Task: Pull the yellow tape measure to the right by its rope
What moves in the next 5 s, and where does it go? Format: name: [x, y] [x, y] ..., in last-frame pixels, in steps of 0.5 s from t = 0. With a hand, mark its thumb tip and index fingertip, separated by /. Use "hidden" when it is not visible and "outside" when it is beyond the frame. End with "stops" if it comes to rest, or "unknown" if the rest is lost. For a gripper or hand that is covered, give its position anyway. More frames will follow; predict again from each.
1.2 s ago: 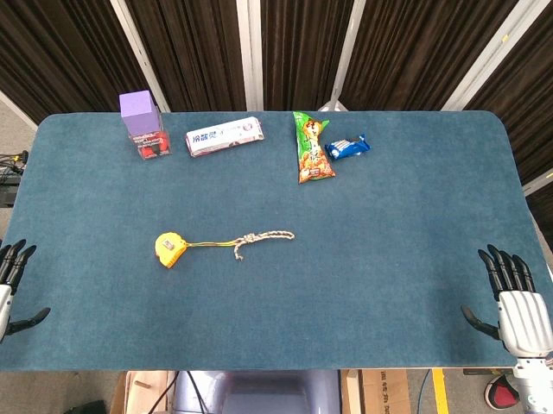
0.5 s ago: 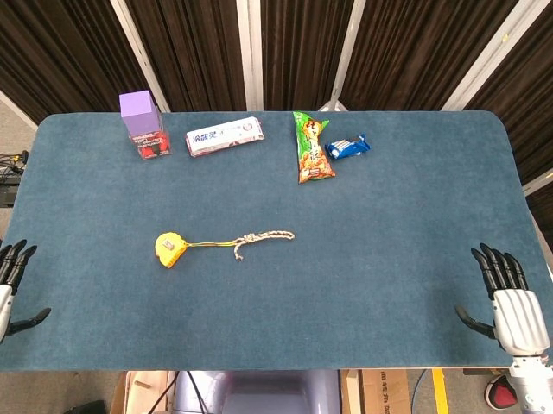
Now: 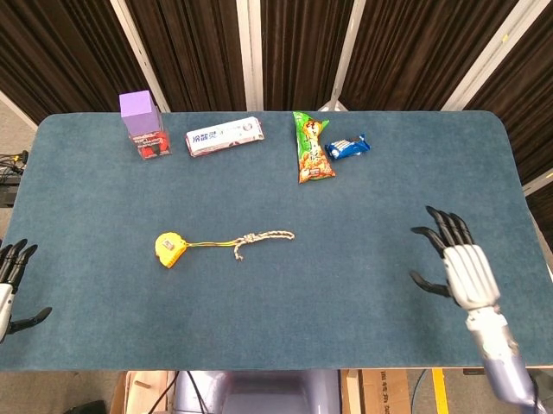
yellow tape measure: [170, 248] [170, 248] [170, 248] [170, 248] [170, 248] [170, 248] [170, 248] [170, 248] [172, 248] [201, 247] [256, 244]
beige braided rope: [261, 238] [261, 238] [261, 238] [261, 238] [261, 238] [261, 238] [261, 238] [261, 238] [262, 238] [290, 231] [345, 222]
right robot hand: [411, 273]/[412, 229] [344, 252]/[342, 226] [307, 249]/[305, 232] [298, 243]/[296, 231] [290, 239]/[290, 233] [286, 239]/[286, 233] [284, 239]/[285, 233] [286, 238]/[286, 233] [291, 237]/[291, 231] [321, 229]/[321, 223] [376, 218]/[377, 212]

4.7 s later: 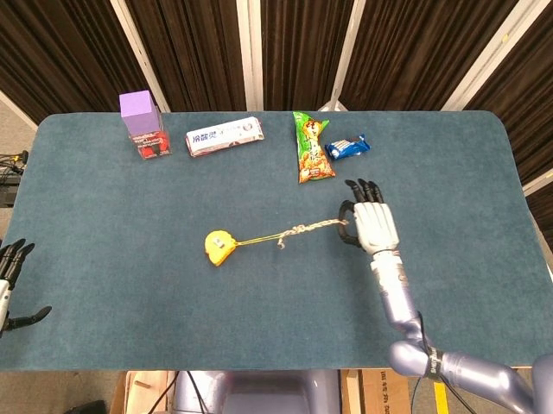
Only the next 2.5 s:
yellow tape measure: [220, 246] [279, 242] [353, 235] [383, 234] [401, 233] [401, 233]
beige braided rope: [309, 228] [369, 218] [448, 206] [469, 218] [482, 226] [481, 229]
right robot hand: [340, 225]/[340, 219] [400, 214]/[402, 208] [480, 201]/[484, 195] [503, 205]/[523, 183] [504, 225]/[531, 185] [486, 251]/[507, 200]

